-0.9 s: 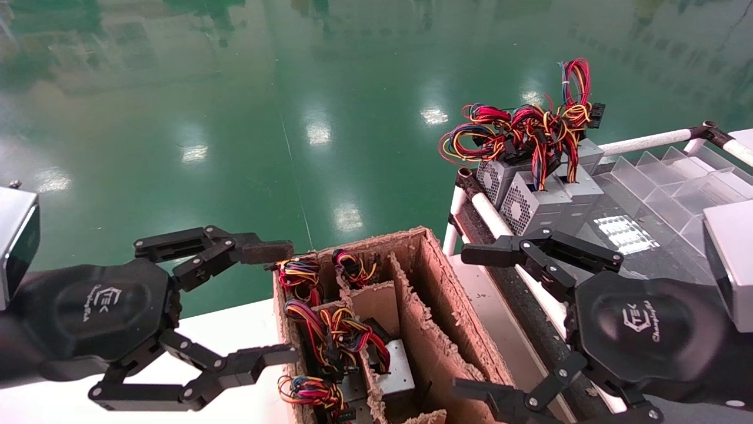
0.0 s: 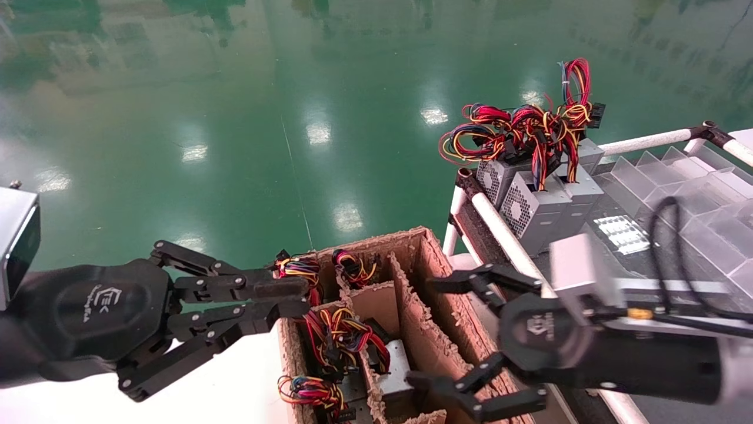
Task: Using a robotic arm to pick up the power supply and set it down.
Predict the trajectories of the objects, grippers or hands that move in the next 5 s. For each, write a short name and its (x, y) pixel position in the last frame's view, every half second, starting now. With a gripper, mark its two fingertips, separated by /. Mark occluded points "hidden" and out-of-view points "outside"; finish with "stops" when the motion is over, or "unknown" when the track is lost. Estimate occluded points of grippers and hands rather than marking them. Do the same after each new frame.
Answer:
gray power supply with colored cables: (338, 409) (338, 409) (338, 409) (338, 409) (339, 408) (345, 406) (358, 378) (430, 298) (562, 227) (645, 229) (636, 222)
robot's left gripper: (177, 310)/(181, 282) (181, 298)/(181, 292) (179, 304)/(182, 287) (170, 326)/(179, 269) (150, 355)/(168, 251) (138, 367)/(162, 244) stops
robot's right gripper: (381, 348)/(401, 274) (316, 407)/(338, 328) outside/(300, 352) (263, 418)/(284, 358) (270, 404)/(280, 376) (279, 380)/(283, 371) (303, 315)/(306, 306) (408, 177)/(411, 169) (594, 71)/(599, 64) (688, 96)/(693, 91) (688, 104)/(694, 100)

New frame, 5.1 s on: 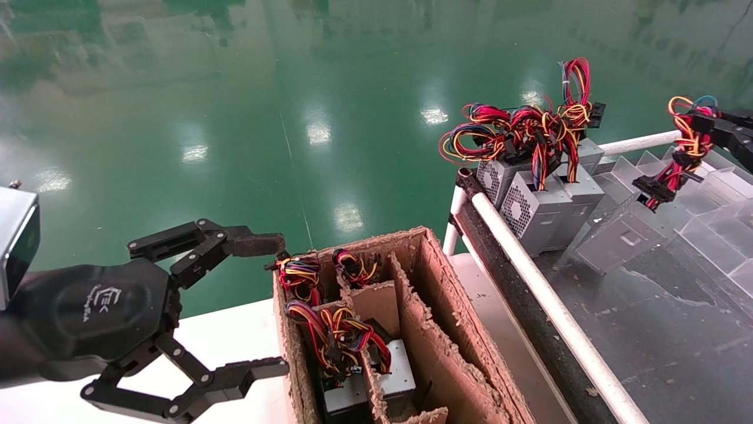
gray power supply with colored cables: (631, 219) (624, 208) (620, 195) (613, 193) (616, 201) (607, 209) (600, 198) (593, 188) stops
robot's right gripper: (683, 104)/(689, 100) (668, 99)/(674, 95) (642, 88)/(647, 84) (641, 94)/(646, 90) (642, 99)/(647, 95) (632, 92)/(637, 88) (605, 89)/(609, 85) (588, 82)/(593, 79) (576, 85)/(580, 82) (576, 84)/(587, 76) (581, 50)/(610, 31)

